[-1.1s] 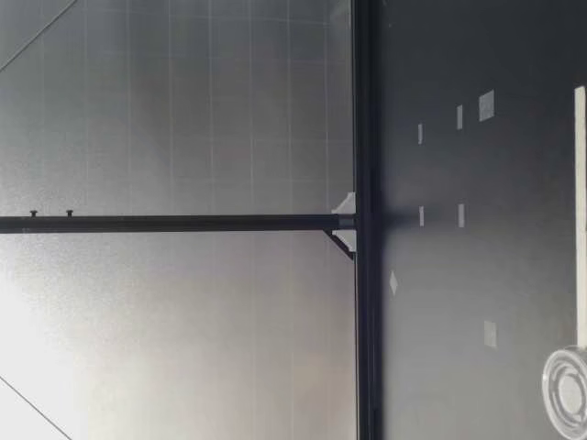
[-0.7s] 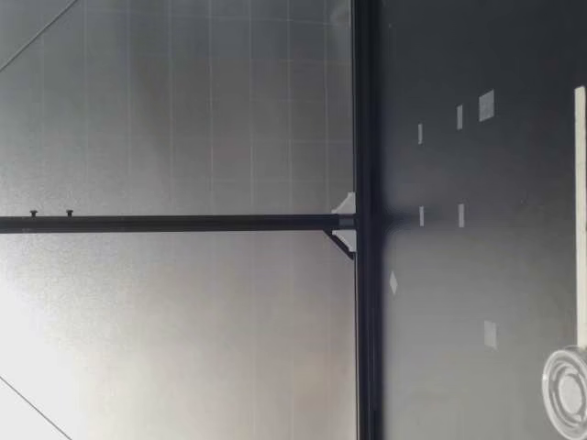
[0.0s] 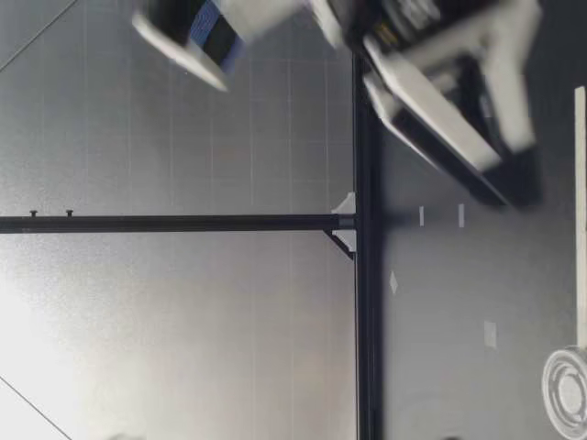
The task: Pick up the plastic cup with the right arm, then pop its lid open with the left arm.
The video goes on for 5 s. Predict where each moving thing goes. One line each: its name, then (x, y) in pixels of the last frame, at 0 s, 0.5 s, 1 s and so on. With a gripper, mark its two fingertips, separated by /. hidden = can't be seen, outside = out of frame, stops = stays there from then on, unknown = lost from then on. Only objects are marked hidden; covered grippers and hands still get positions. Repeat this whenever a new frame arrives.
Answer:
translucent plastic cup: (574, 394) (574, 394) (574, 394) (574, 394) (574, 395) (573, 396) (553, 390) (441, 357) (341, 332) (248, 311) (254, 308)
clear plastic lid: (570, 394) (570, 394) (570, 394) (570, 394) (568, 396) (562, 403) (542, 401) (424, 371) (319, 344) (225, 321) (230, 286)
right gripper: (530, 204)/(499, 205) (585, 317)/(560, 302) (585, 351)/(567, 331) (585, 370)/(576, 343) (585, 382)/(581, 352) (585, 401)/(583, 367) (569, 400)/(567, 369) (478, 370)/(465, 343) (382, 348)/(372, 324) (283, 331)/(284, 310) (290, 331)/(291, 310)
left gripper: outside (496, 407)/(530, 438) (541, 411)/(581, 438) (549, 420)/(585, 438) (559, 428)/(585, 438) (574, 434)/(585, 438) (585, 438)/(585, 438) outside outside (217, 402)/(277, 389) (229, 406)/(287, 390)

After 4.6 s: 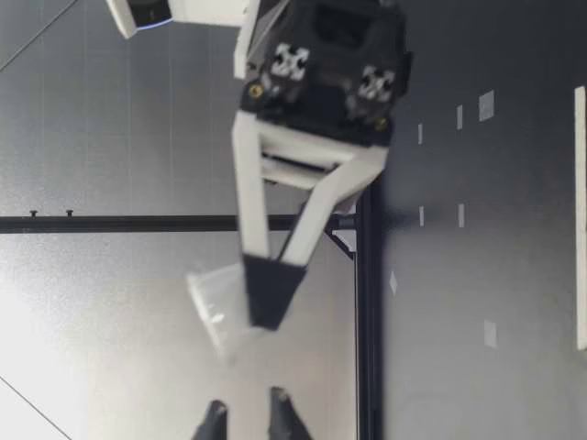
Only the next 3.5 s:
translucent plastic cup: (229, 307) (260, 308) (290, 308) (321, 309) (280, 299) (293, 301) stops
clear plastic lid: (206, 316) (236, 279) (266, 241) (295, 203) (250, 188) (259, 189) stops
right gripper: (263, 327)/(267, 307) (297, 332)/(297, 310) (331, 336)/(326, 314) (365, 341)/(356, 317) (316, 331)/(314, 310) (329, 333)/(325, 311) (334, 334)/(329, 312) (334, 334)/(329, 312)
left gripper: (217, 402)/(277, 389) (231, 406)/(289, 390) (246, 410)/(301, 392) (260, 414)/(313, 393) (310, 388)/(314, 386) (302, 386)/(305, 384) stops

